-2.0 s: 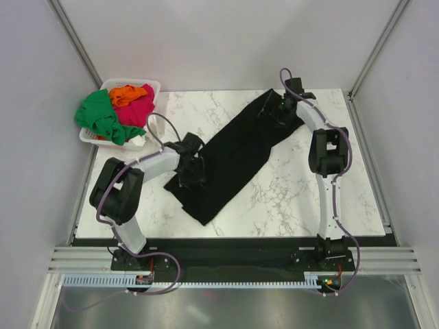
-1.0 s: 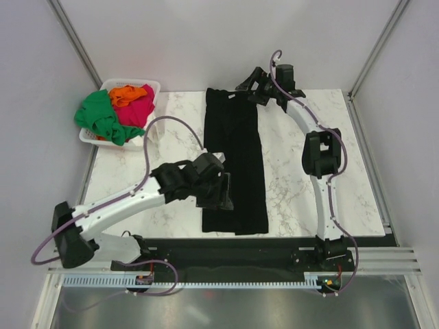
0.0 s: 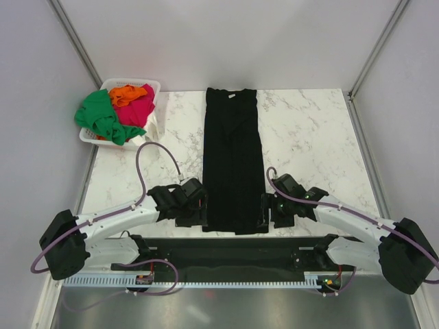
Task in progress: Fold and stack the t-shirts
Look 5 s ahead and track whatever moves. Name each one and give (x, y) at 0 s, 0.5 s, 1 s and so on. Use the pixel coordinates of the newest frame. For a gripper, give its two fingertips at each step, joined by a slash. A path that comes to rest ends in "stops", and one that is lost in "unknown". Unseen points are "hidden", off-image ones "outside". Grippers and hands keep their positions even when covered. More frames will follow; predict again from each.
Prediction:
black t-shirt: (234, 162) (234, 162) (234, 162) (234, 162) (234, 160) (233, 147) stops
robot's left gripper: (192, 224)/(207, 223) (195, 228)/(209, 226) (201, 227)/(204, 227) (209, 222)/(209, 222) (212, 207)/(212, 207) (205, 170)/(205, 170) (203, 156)/(203, 156) (202, 134)/(208, 132) (189, 162)/(197, 159) (191, 187)/(201, 183) (193, 193)/(202, 189)
robot's right gripper: (258, 224)/(274, 226) (261, 228)/(267, 229) (262, 228)/(264, 228) (266, 228)/(266, 228) (266, 206)/(266, 206) (265, 165)/(265, 165) (261, 154)/(261, 154) (254, 137)/(271, 142) (260, 164)/(278, 168) (259, 186)/(271, 189) (261, 189)/(264, 190)

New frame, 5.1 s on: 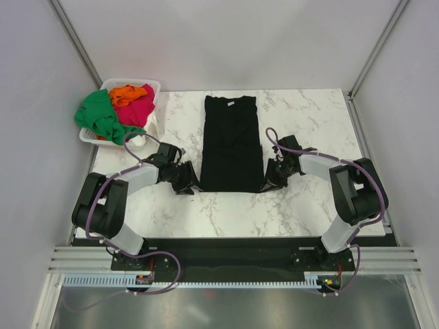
black t-shirt: (233, 145) (233, 145) (233, 146) (233, 155) (231, 176) (233, 171) (233, 161) (232, 158) (234, 159) (235, 160) (237, 160)
robot's left gripper: (194, 192)/(202, 189) (199, 191)/(203, 189) (203, 191)/(203, 191) (198, 189)/(198, 189) (190, 191)/(190, 191) (196, 155)/(196, 155) (198, 136)/(198, 136) (190, 127)/(196, 123) (217, 179)/(222, 178) (211, 183)/(214, 182) (191, 181)/(202, 179)
robot's right gripper: (261, 189)/(264, 190) (261, 190)/(262, 190) (261, 190)/(261, 190) (270, 190)/(270, 190) (275, 191)/(275, 191) (273, 157)/(273, 157) (261, 136)/(262, 136) (253, 130)/(268, 134) (242, 173)/(255, 177) (251, 174)/(262, 180) (259, 174)/(272, 179)

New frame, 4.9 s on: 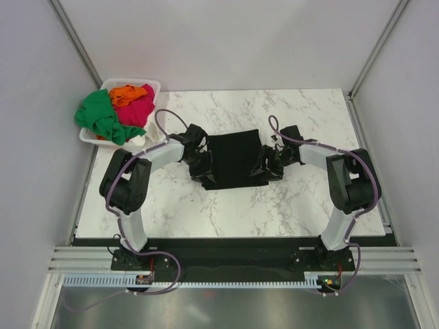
black t-shirt: (235, 160) (243, 162) (244, 162) (247, 160) (268, 145) (305, 119) (319, 102) (322, 106) stops
robot's left gripper: (206, 183)/(214, 181) (177, 163)/(189, 162) (165, 192)/(176, 190) (170, 193)/(180, 192) (171, 193)/(179, 192) (171, 194)/(180, 192) (171, 195)/(180, 194) (171, 194)/(179, 193) (169, 191)/(177, 190) (166, 190)/(174, 189) (157, 164)/(169, 162)
robot's right gripper: (252, 175)/(263, 180) (264, 154)/(283, 158) (263, 139)/(279, 143) (263, 144)/(263, 144) (293, 125)/(293, 125) (337, 102)/(337, 102) (339, 77)/(355, 80) (338, 78)/(359, 86) (255, 63)/(269, 74) (344, 49)/(318, 61) (325, 57)/(305, 72)

